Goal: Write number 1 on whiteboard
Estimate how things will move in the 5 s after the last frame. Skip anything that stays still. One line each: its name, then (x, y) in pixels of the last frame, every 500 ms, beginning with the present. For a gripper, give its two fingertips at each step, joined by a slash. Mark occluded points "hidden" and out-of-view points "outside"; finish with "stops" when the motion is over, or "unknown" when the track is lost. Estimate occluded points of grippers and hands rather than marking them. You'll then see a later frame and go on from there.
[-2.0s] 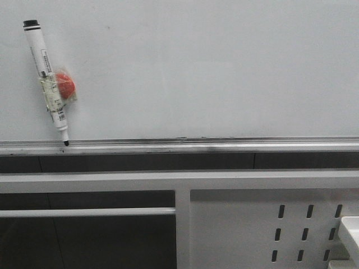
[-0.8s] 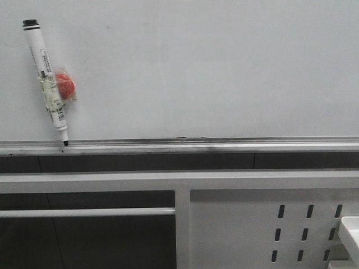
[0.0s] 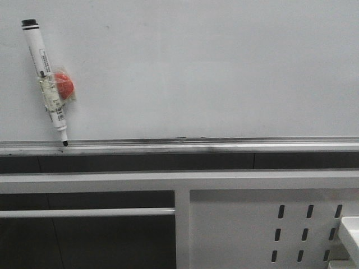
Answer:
white marker with taped red magnet: (49, 81) (49, 81) (49, 81) (49, 81) (49, 81) (49, 82) (61, 90) (112, 119) (137, 128) (137, 127) (137, 126)
left gripper: outside outside (11, 110)/(1, 104) (37, 151)/(10, 146) (73, 149)/(29, 140) (85, 124)/(47, 115) (86, 133)/(65, 128) (121, 166)/(103, 152) (126, 171)/(114, 149) (127, 168)/(115, 145) (130, 166)/(117, 142)
right gripper: outside outside outside outside outside outside outside outside (198, 131)/(187, 112) (144, 122)/(131, 103) (140, 125)/(125, 100)

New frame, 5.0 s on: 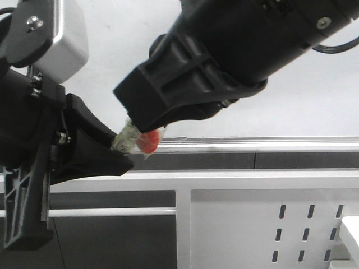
white marker with taped red magnet: (137, 126) (140, 116) (159, 94) (203, 55) (228, 10) (219, 6) (216, 42) (197, 81) (148, 84) (120, 69) (119, 82)
left gripper: (130, 166)/(117, 142) (132, 146)/(115, 113) (98, 97)/(81, 68) (7, 4)/(0, 0) outside outside outside outside (49, 85)/(36, 64) (117, 113)/(94, 80) (123, 113)/(105, 84)
right gripper: (140, 126)/(125, 100) (143, 116)/(129, 89) (167, 94)/(155, 68) (222, 50)/(214, 30) (250, 6)/(242, 0) outside (226, 36)/(222, 21) (207, 78)/(199, 63) (159, 76)/(146, 59) (127, 63)/(111, 45) (126, 78)/(110, 62)

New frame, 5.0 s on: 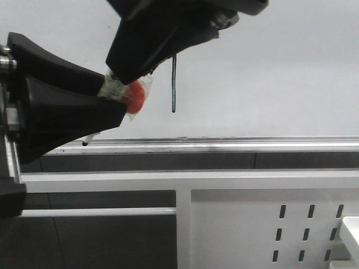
white marker with taped red magnet: (119, 82) (119, 80) (78, 57) (58, 58) (52, 75) (62, 76) stops
left gripper: (123, 113)/(105, 84) (122, 110)/(104, 87) (86, 89)/(66, 79) (73, 84)/(53, 78) (67, 98)/(47, 93) (76, 98)/(56, 93) (84, 99)/(43, 90) (23, 100)/(1, 96) (29, 115)/(0, 110) outside outside
right gripper: (126, 78)/(111, 62) (125, 75)/(109, 59) (115, 0)/(104, 1) (168, 2)/(162, 0) (170, 4)/(163, 0) (170, 4)/(163, 0) (172, 8)/(163, 1) outside outside outside outside

